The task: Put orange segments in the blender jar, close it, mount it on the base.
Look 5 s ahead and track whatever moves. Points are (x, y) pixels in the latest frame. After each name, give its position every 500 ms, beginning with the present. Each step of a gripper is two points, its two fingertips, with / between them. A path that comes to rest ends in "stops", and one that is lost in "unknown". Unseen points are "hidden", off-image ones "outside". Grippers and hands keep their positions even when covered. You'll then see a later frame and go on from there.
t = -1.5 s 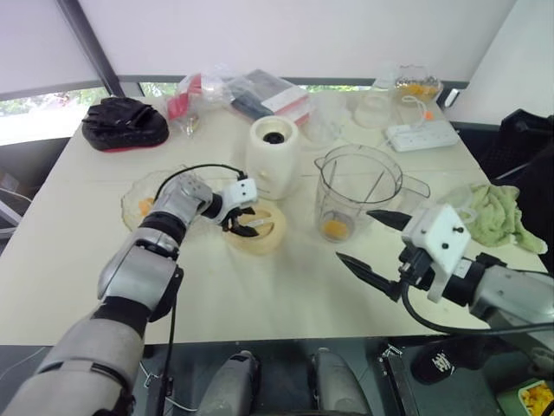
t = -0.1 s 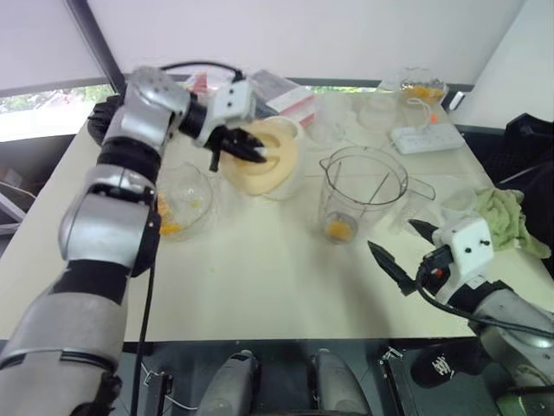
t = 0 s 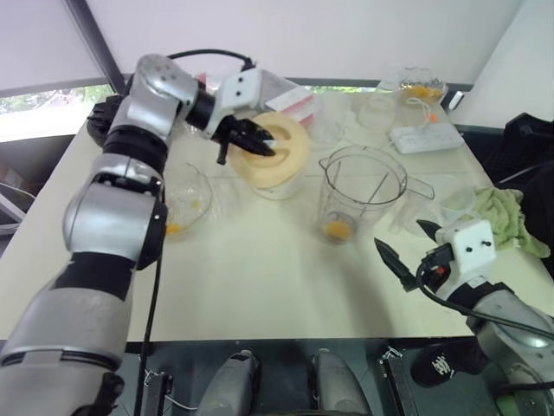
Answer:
yellow blender lid: (269, 150) (308, 147) (347, 144) (359, 147) (361, 150) (366, 157) (367, 164) (359, 172) (353, 183) stops
left gripper: (275, 154)/(274, 140) (314, 151)/(314, 135) (353, 147)/(353, 131) (364, 149)/(365, 133) (365, 153)/(366, 137) (370, 159)/(370, 143) (372, 166)/(372, 150) (365, 174)/(365, 159) (358, 186)/(359, 171) (359, 190)/(361, 175) (362, 190)/(364, 175)
right gripper: (374, 237)/(416, 220) (378, 226)/(422, 213) (381, 214)/(427, 207) (387, 205)/(431, 201) (397, 202)/(426, 200) (402, 201)/(419, 199) (403, 199)/(415, 198) (401, 201)/(414, 200) stops

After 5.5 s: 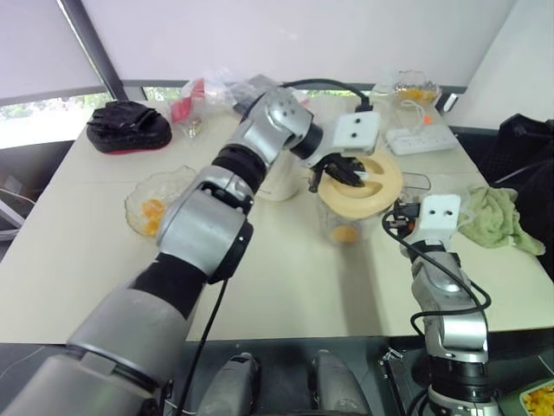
yellow blender lid: (359, 182) (357, 181) (354, 177) (351, 172) (364, 157) (381, 136) (384, 83) (345, 1) (258, 2) (253, 21) (252, 36)
clear blender jar: (358, 198) (357, 198) (354, 195) (352, 192) (361, 178) (372, 159) (373, 114) (336, 44) (259, 51) (255, 71) (255, 81)
orange segment: (345, 233) (344, 233) (342, 232) (340, 231) (342, 217) (344, 199) (343, 158) (318, 94) (255, 101) (251, 118) (253, 128)
left gripper: (364, 185)/(364, 170) (363, 183)/(363, 168) (359, 179)/(360, 156) (356, 175)/(357, 144) (332, 177)/(325, 146) (303, 179)/(287, 148) (274, 196)/(253, 168) (251, 229)/(228, 206) (245, 233)/(220, 212) stops
right gripper: (403, 201)/(415, 200) (401, 199)/(413, 198) (399, 198)/(411, 197) (397, 196)/(409, 195) (404, 186)/(416, 185) (413, 173)/(425, 174) (415, 123)/(426, 124) (384, 35)/(396, 37) (304, 41)/(315, 41) (297, 60)/(308, 60) (298, 72)/(309, 71)

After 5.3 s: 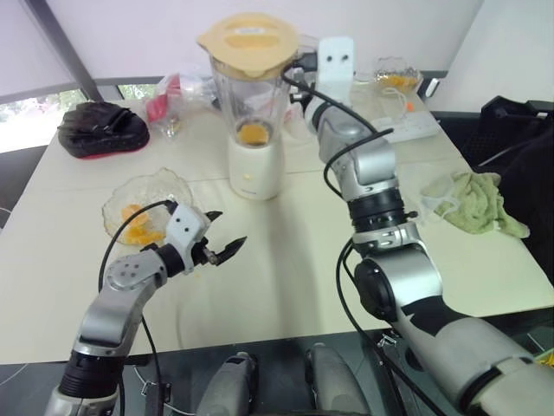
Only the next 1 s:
right gripper: (299, 78)/(310, 77) (294, 71)/(305, 70) (294, 89)/(321, 84)

